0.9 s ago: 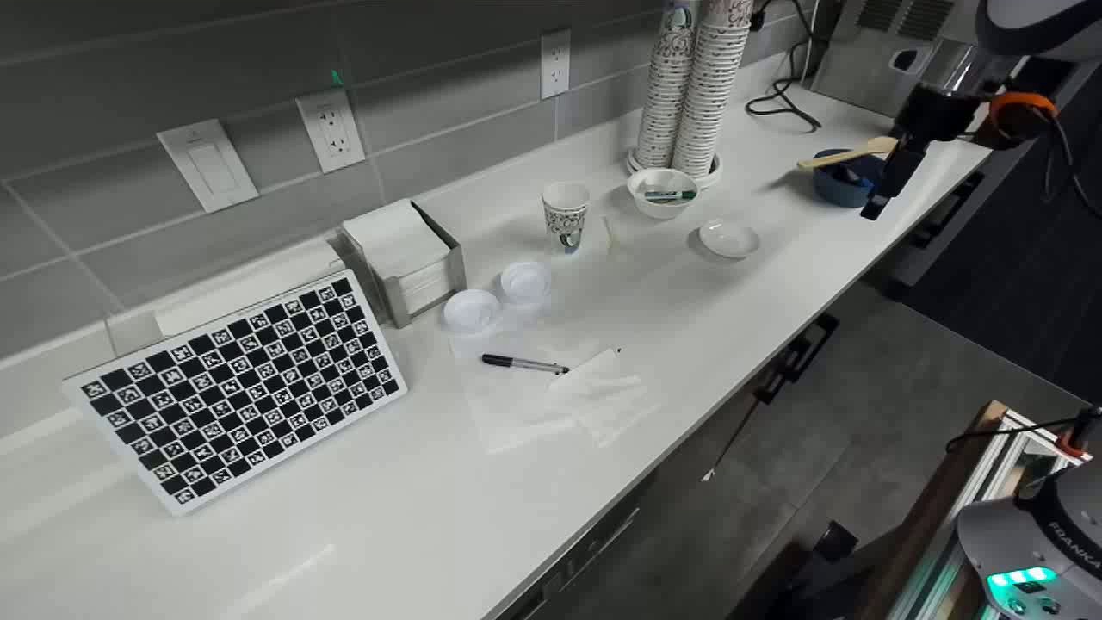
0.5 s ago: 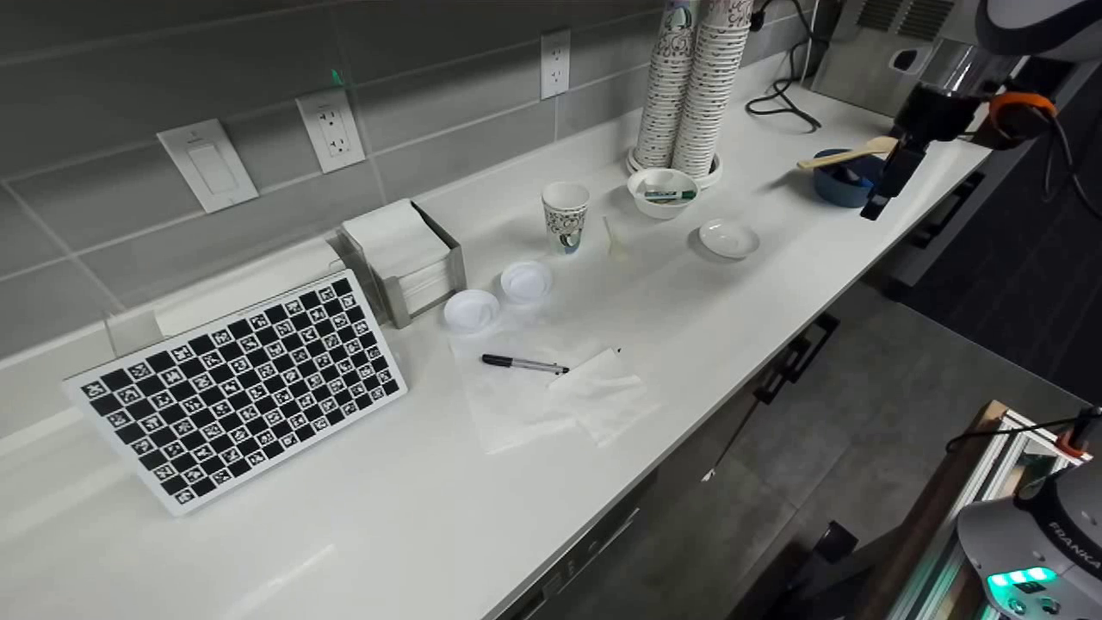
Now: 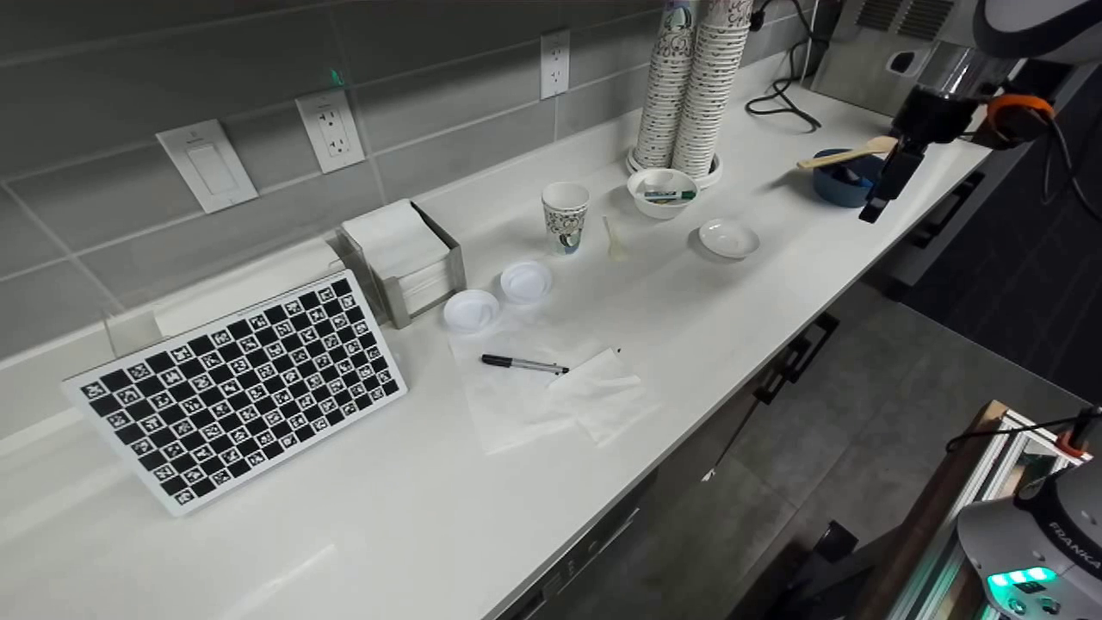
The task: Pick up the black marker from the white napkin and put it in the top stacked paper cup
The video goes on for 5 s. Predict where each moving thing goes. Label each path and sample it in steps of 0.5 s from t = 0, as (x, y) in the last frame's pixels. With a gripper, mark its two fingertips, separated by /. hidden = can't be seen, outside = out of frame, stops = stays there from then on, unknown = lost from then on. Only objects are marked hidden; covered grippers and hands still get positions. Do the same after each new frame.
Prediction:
gripper: (873, 202)/(866, 220) (822, 233)/(819, 262) (770, 256)/(768, 299) (769, 256)/(766, 299) (715, 301)/(714, 355) (625, 301)/(620, 361) (606, 301)/(598, 357) (577, 319)/(568, 372) (555, 342)/(544, 382) (543, 351)/(534, 381) (538, 364)/(535, 372)

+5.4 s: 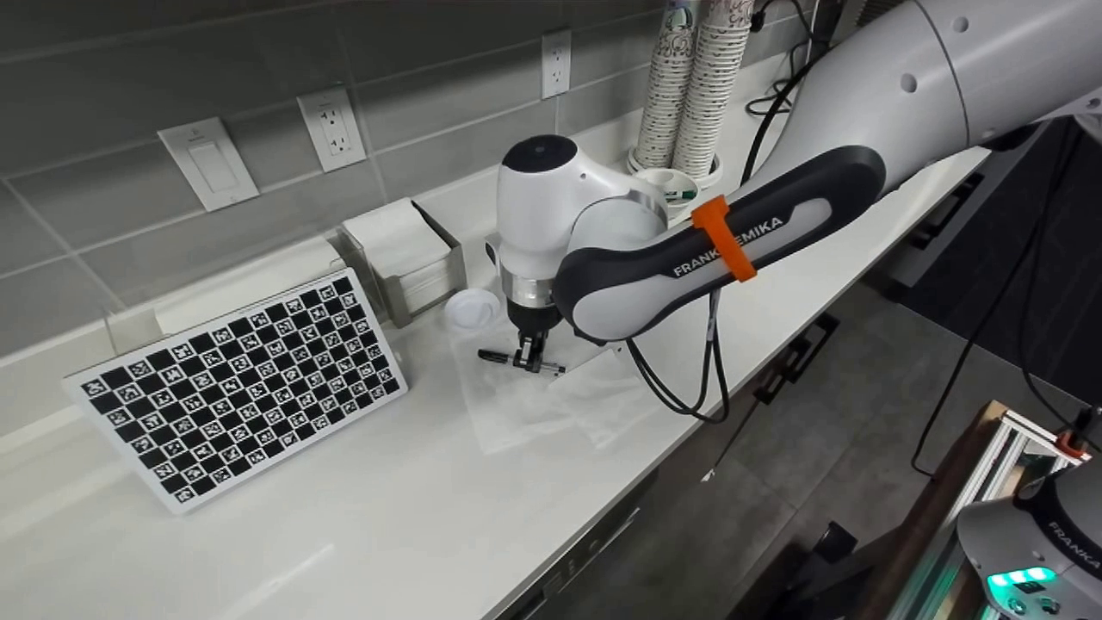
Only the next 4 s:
black marker: (520, 362) (526, 275) (527, 210) (524, 154) (534, 140) (550, 147) (556, 165) (559, 185) (563, 206)
gripper: (535, 361)/(533, 368) (533, 287)/(529, 292) (542, 241)/(537, 245) (525, 169)/(519, 170) (556, 141)/(550, 143) (560, 160)/(555, 162) (566, 157)/(561, 159) (572, 158)/(551, 166) (609, 151)/(569, 168)

